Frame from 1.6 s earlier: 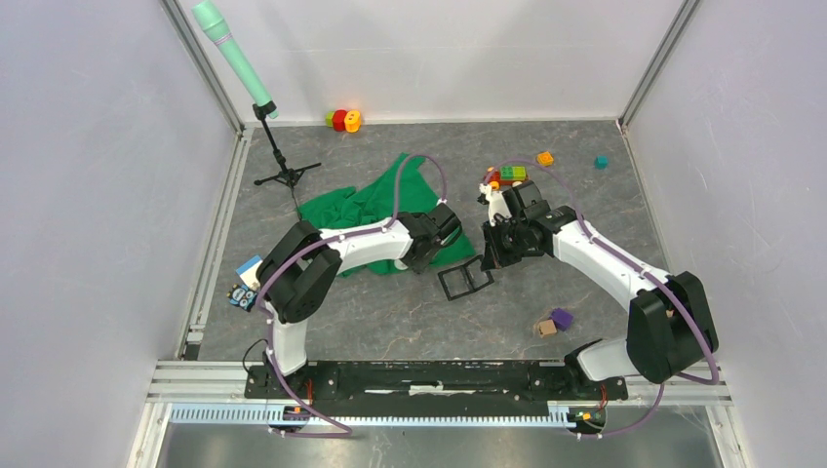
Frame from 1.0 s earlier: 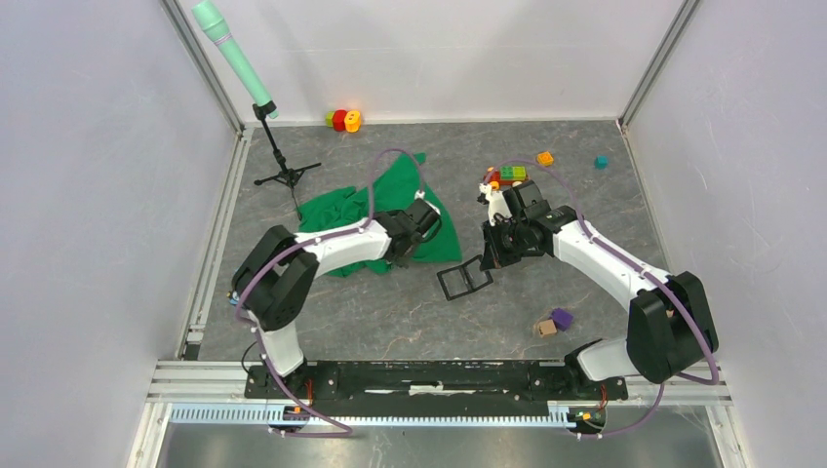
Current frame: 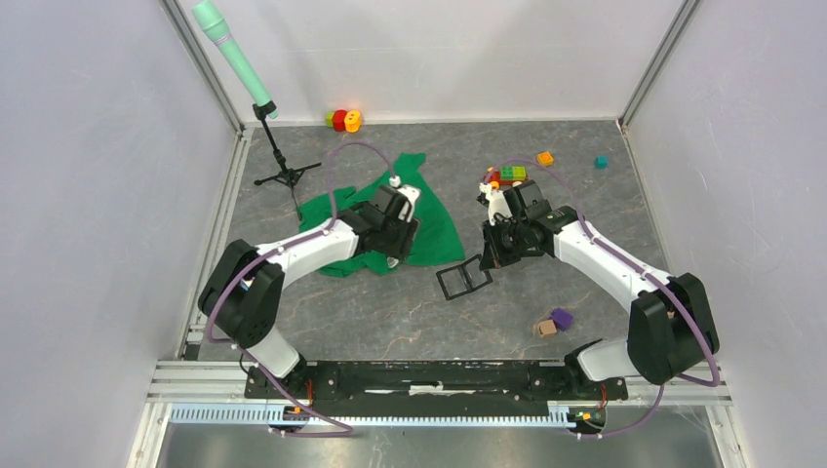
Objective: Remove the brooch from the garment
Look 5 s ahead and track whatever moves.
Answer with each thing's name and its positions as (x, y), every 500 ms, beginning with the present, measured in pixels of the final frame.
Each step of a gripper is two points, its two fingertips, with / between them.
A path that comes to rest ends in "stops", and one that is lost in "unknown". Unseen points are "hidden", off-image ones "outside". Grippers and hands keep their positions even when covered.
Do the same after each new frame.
small round brooch: (393, 261) (403, 261) (413, 261) (416, 264) hidden hidden hidden hidden hidden hidden hidden
robot's left gripper: (387, 243)/(407, 252) (383, 252)/(400, 259) (395, 252)/(397, 253) (417, 250)/(425, 250) (410, 246)/(429, 253) (401, 261)/(420, 270) (403, 260)/(422, 269) (407, 261)/(425, 269) (410, 263)/(423, 270) (411, 261)/(424, 268) (429, 262)/(441, 270)

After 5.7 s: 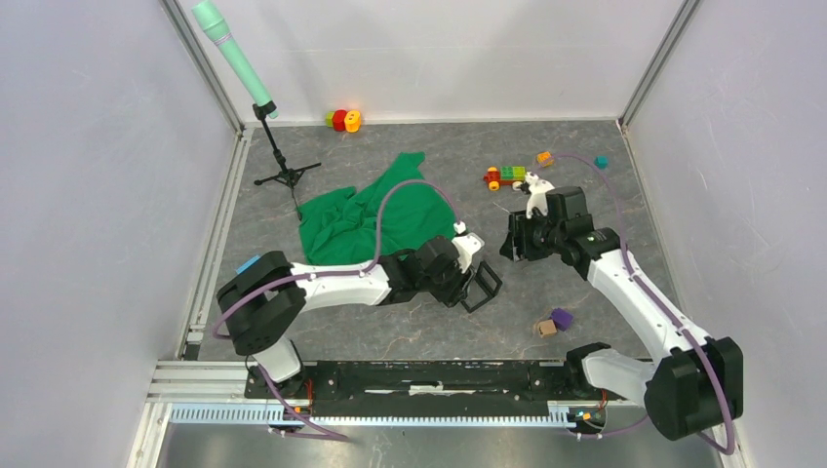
small round brooch: hidden hidden hidden hidden hidden (476, 293) (476, 293) (479, 293) hidden (528, 243) (532, 252)
black hinged display case: (479, 287) (479, 287) (479, 287) (479, 287) (479, 287) (479, 287) (480, 287) (481, 289) (487, 286) (528, 242) (532, 248)
robot's left gripper: (455, 283)/(465, 294) (464, 282)/(475, 292) (469, 283)/(479, 294) (466, 286)/(480, 299) (459, 284)/(475, 301) (449, 298)/(452, 301) (454, 309)/(454, 309) (465, 303)/(465, 303) (439, 295)/(439, 295) (410, 288)/(410, 288) (401, 285)/(401, 285)
robot's right gripper: (501, 250)/(516, 247) (509, 247)/(524, 245) (511, 246)/(526, 244) (510, 247)/(525, 245) (501, 266)/(507, 266) (494, 269)/(497, 268) (493, 271)/(494, 271) (483, 282)/(483, 282) (474, 295)/(476, 294) (456, 306)/(463, 302) (500, 270)/(509, 269)

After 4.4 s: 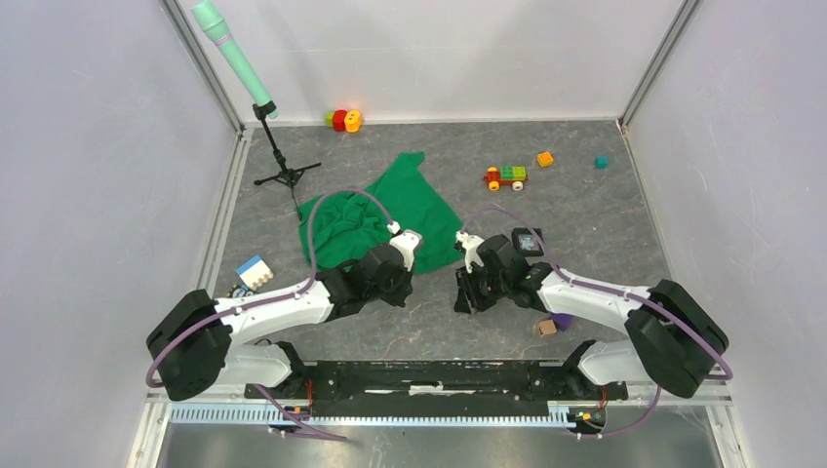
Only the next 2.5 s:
small round brooch: (527, 242) (532, 251) (537, 260) stops
robot's left gripper: (411, 288)/(411, 288) (403, 286)/(403, 286) (361, 249)/(393, 254) (308, 228)/(346, 227) (284, 234)/(318, 230) (289, 225)/(322, 222)
robot's right gripper: (456, 307)/(461, 304) (494, 274)/(502, 272) (509, 239)/(528, 235) (554, 230)/(591, 233) (567, 226)/(600, 229) (560, 228)/(598, 229)

